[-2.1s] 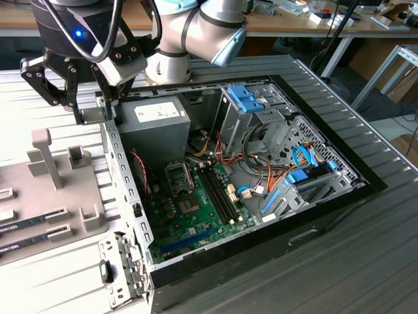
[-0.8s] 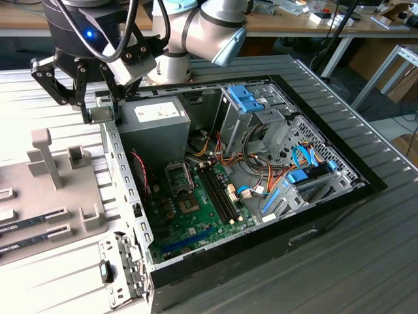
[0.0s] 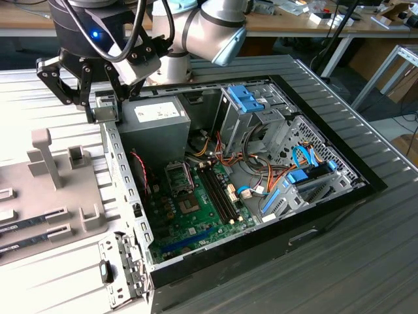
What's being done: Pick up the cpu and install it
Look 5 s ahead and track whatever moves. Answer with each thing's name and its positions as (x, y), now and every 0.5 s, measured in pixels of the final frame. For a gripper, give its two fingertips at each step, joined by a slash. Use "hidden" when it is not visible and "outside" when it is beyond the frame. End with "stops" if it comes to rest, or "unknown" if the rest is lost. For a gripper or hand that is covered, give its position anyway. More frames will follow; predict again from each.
square silver CPU chip: (104, 114) (108, 114) (110, 113) (113, 113) (115, 113) (118, 113) (120, 113) (122, 112) (124, 112) (127, 112) (129, 112)
gripper: (117, 114)/(91, 118) (119, 114)/(94, 117) (121, 114)/(96, 117) (123, 114)/(98, 117) (127, 113)/(103, 117) (129, 113)/(105, 116) (131, 113)/(107, 116) (133, 113)/(109, 116) (136, 113)/(112, 116) (138, 113)/(114, 116) (140, 112)/(116, 116)

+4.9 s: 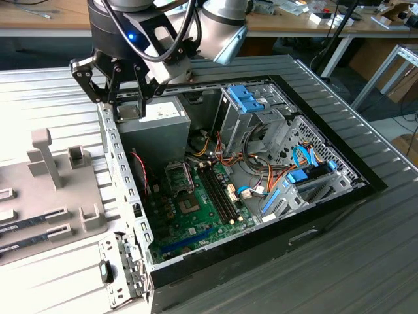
square silver CPU chip: (129, 112) (131, 112) (132, 112) (134, 112) (136, 112) (137, 111) (139, 111) (142, 111) (144, 111) (147, 111) (150, 111)
gripper: (139, 112)/(115, 116) (141, 112)/(118, 116) (143, 112)/(120, 116) (145, 112)/(121, 115) (146, 112)/(123, 115) (148, 112)/(125, 115) (150, 112)/(127, 115) (152, 112)/(129, 115) (154, 112)/(131, 115) (157, 112)/(135, 115) (159, 112)/(137, 115)

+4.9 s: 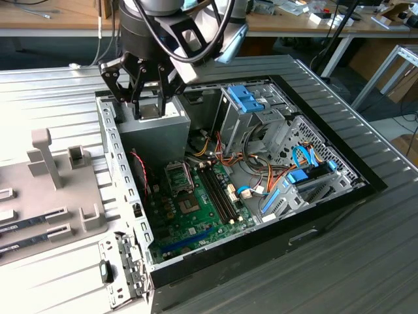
square silver CPU chip: (150, 111) (153, 111) (156, 111) (159, 111) (162, 110) (164, 110) (166, 110) (168, 110) (170, 110) (172, 109) (174, 109)
gripper: (159, 112)/(137, 115) (161, 112)/(139, 115) (166, 111)/(144, 114) (168, 111)/(147, 114) (171, 111)/(149, 114) (173, 111)/(152, 114) (174, 111)/(154, 114) (176, 110)/(155, 113) (178, 110)/(157, 113) (180, 110)/(160, 113) (182, 110)/(162, 113)

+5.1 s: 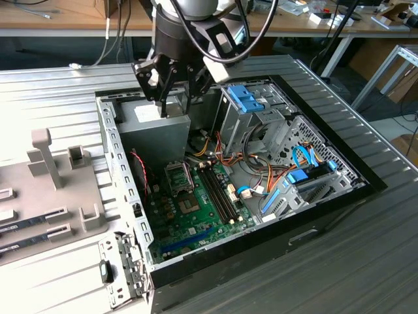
square silver CPU chip: (174, 109) (176, 110) (178, 111) (180, 113) (182, 115) (184, 116) (185, 117) (187, 118) (189, 119) (191, 120) (192, 121)
gripper: (183, 110)/(162, 113) (185, 110)/(164, 113) (187, 111)/(167, 114) (189, 113)/(169, 116) (190, 115)/(170, 118) (192, 116)/(172, 119) (194, 118)/(174, 121) (195, 119)/(175, 122) (197, 120)/(177, 123) (199, 121)/(179, 124) (200, 122)/(180, 125)

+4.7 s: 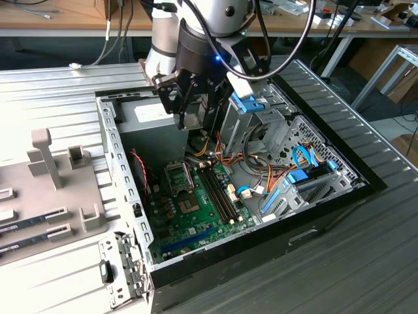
square silver CPU chip: (191, 120) (193, 122) (194, 123) (196, 124) (197, 125) (198, 126) (199, 127) (200, 127) (202, 127) stops
gripper: (199, 121)/(179, 125) (201, 122)/(181, 126) (202, 123)/(182, 127) (203, 124)/(184, 128) (205, 125)/(185, 129) (206, 126)/(186, 129) (207, 127)/(187, 130) (208, 127)/(188, 131) (209, 128)/(190, 131) stops

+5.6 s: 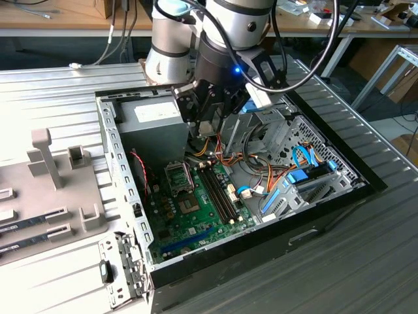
square silver CPU chip: (206, 129) (208, 130) (209, 131) (211, 132) (212, 134) (213, 135) (214, 136) (215, 137) (217, 138) stops
gripper: (213, 129)/(194, 132) (215, 129)/(196, 133) (217, 131)/(198, 135) (218, 132)/(199, 136) (219, 133)/(200, 137) (220, 135)/(201, 138) (221, 136)/(203, 139) (222, 137)/(204, 140) (224, 138)/(205, 141) stops

